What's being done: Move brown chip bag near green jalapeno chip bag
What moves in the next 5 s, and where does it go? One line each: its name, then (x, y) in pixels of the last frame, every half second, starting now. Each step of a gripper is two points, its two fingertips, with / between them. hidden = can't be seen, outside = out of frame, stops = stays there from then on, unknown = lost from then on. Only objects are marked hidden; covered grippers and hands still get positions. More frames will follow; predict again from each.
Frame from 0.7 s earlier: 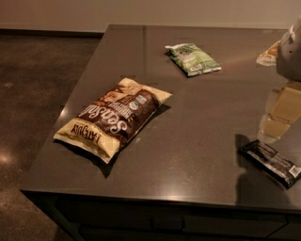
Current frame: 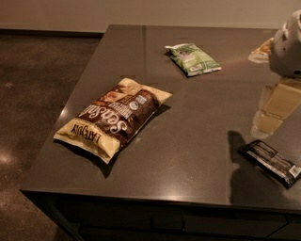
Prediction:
brown chip bag: (113, 118) (113, 118) (113, 118) (113, 118) (113, 118) (113, 118) (113, 118) (113, 118) (115, 114) (118, 107) (135, 95)
robot gripper: (259, 136)/(250, 59) (230, 128)/(218, 56) (201, 124)/(187, 56) (178, 124)/(161, 60) (159, 126)/(140, 64) (144, 131)/(124, 73) (134, 138)/(113, 83) (129, 137)/(112, 92) (128, 129)/(116, 98) (130, 114)/(124, 99) (142, 98)/(139, 88)

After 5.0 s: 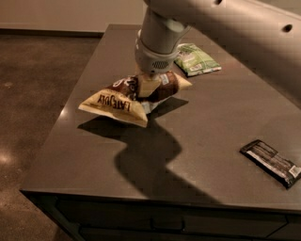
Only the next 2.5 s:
brown chip bag: (135, 95) (154, 80) (168, 71) (180, 65) (190, 64) (197, 64)
robot gripper: (142, 98)/(139, 88) (158, 83)/(156, 75) (171, 75)/(169, 66) (183, 69)/(181, 61) (192, 67)/(191, 59) (201, 66)/(199, 58)

